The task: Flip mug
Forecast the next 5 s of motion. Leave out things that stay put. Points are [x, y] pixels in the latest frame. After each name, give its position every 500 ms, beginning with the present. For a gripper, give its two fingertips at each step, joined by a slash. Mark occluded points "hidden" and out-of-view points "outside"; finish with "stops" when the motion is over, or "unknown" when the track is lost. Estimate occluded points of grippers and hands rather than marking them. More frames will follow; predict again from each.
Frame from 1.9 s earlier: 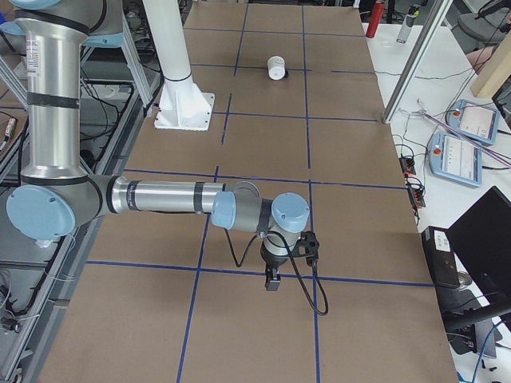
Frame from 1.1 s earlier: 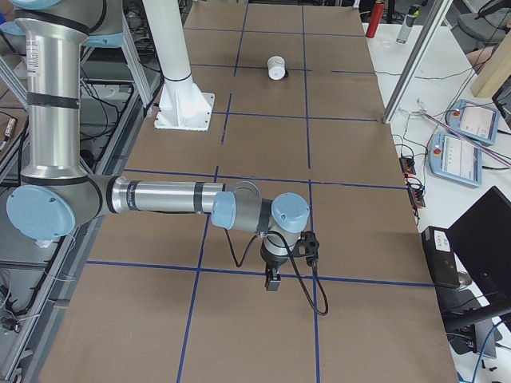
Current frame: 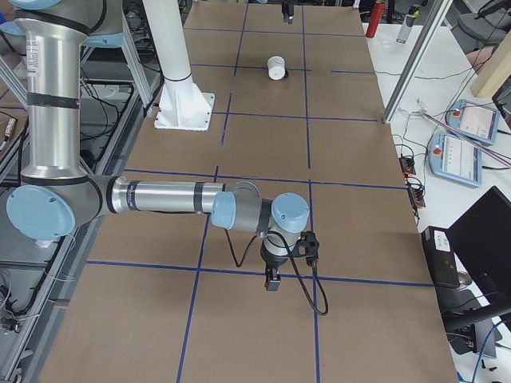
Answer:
white mug: [277, 68] [277, 68] [277, 68] [277, 68] [277, 69] [277, 69] [277, 69] [277, 69] [280, 69] [283, 70] [288, 75]
robot's left gripper: [282, 24]/[286, 26] [275, 43]/[280, 40] [270, 46]/[274, 39] [270, 57]/[274, 48] [268, 63]/[270, 54] [269, 65]/[271, 56] [274, 68]/[275, 58] [275, 68]/[277, 61] [276, 64]/[276, 63] [277, 61]/[278, 61] [290, 77]/[291, 76]

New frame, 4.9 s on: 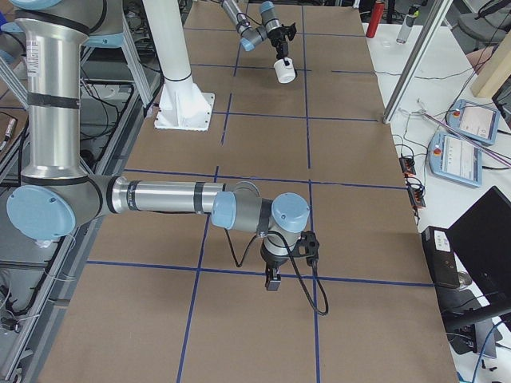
white mug: [285, 70] [296, 88] [294, 94] [289, 99] [284, 105] [282, 106] stops
robot's left gripper: [285, 70]/[285, 70] [298, 89]/[298, 89] [297, 102]/[297, 102] [292, 106]/[292, 107] [286, 110]/[286, 111] [282, 114]/[283, 114] [281, 114]/[281, 115] [278, 107]/[283, 116] [282, 86]/[287, 96] [295, 54]/[298, 63] [304, 18]/[302, 27]

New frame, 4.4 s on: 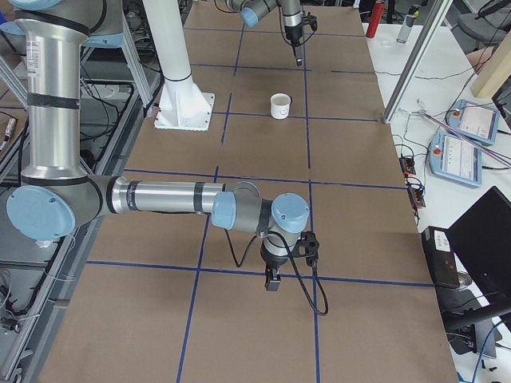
robot's left gripper: [293, 59]/[296, 68] [304, 23]/[302, 32] outside/[296, 5] outside outside outside outside outside outside stops

